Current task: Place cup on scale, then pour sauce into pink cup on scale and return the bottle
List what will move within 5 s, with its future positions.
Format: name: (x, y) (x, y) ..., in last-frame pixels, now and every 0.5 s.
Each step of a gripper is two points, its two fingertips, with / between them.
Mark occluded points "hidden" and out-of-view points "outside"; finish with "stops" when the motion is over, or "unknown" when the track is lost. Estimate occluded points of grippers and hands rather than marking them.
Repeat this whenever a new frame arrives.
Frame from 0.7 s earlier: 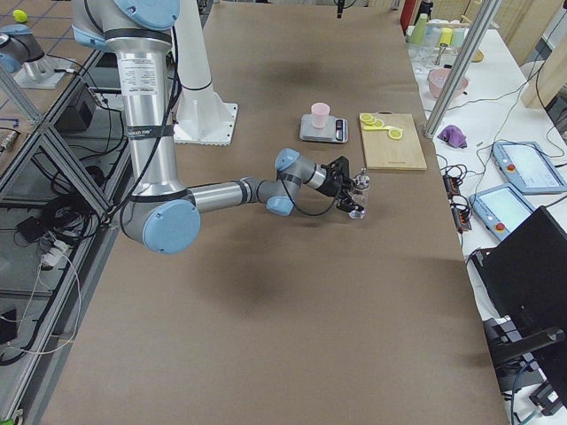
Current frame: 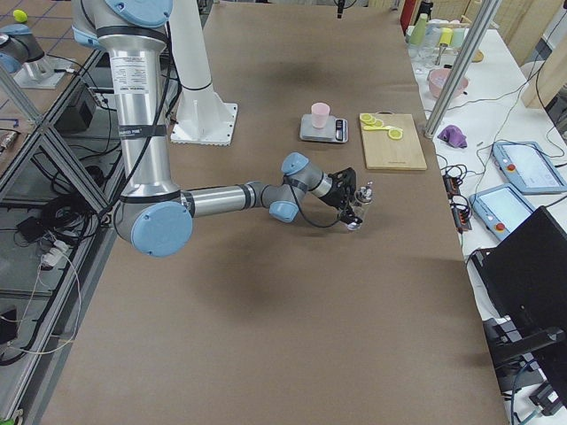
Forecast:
robot's right gripper: (361, 208)/(361, 222) (362, 212)/(362, 226) (362, 213)/(363, 227) (362, 215)/(361, 228) (361, 215)/(361, 229) (361, 215)/(361, 229) (361, 211)/(360, 229) (359, 210)/(359, 230) (351, 207)/(351, 228) (333, 200)/(333, 222) (327, 192)/(327, 216)

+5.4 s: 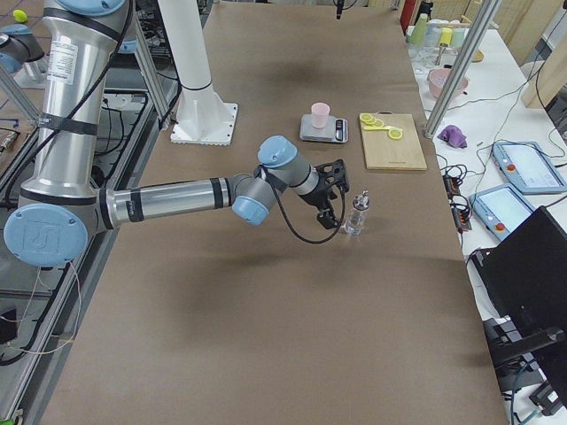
robot's left gripper: (339, 11)/(337, 22) (340, 11)/(338, 21) (342, 8)/(339, 18) outside/(335, 3) outside outside outside outside outside stops
robot's right gripper: (335, 199)/(338, 225) (346, 216)/(353, 245) (336, 241)/(342, 271) (328, 247)/(334, 277) (315, 251)/(318, 282) (312, 263)/(312, 294) (309, 263)/(308, 295) (314, 260)/(313, 291) stops

